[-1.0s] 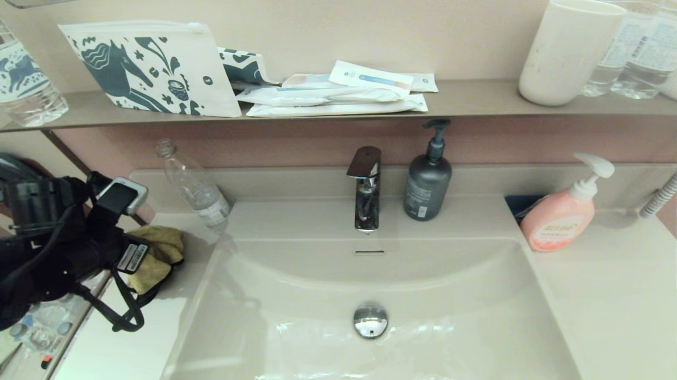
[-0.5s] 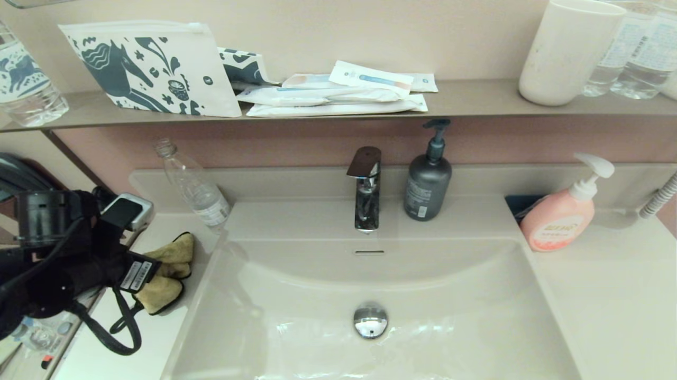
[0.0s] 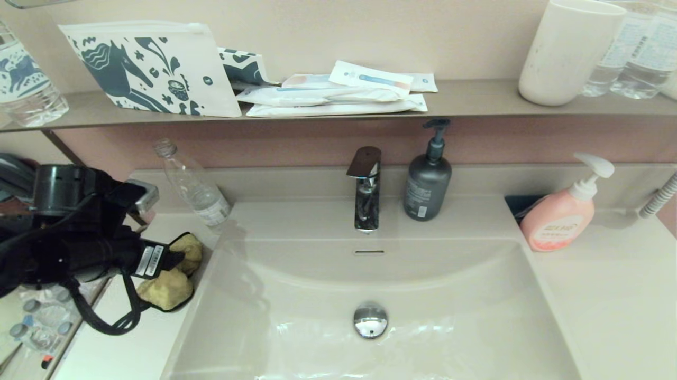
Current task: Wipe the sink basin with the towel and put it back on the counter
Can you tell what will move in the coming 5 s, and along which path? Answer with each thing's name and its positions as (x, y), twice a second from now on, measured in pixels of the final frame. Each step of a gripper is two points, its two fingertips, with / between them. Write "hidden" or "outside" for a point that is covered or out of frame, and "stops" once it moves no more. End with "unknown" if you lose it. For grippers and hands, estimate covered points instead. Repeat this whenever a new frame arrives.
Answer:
robot's left gripper: (124, 243)/(180, 258) (135, 235)/(187, 246) (121, 239)/(175, 248) (104, 229)/(164, 240) (97, 240)/(160, 251) (93, 267)/(163, 272) (124, 280)/(136, 282) (106, 291)/(108, 291) outside outside outside

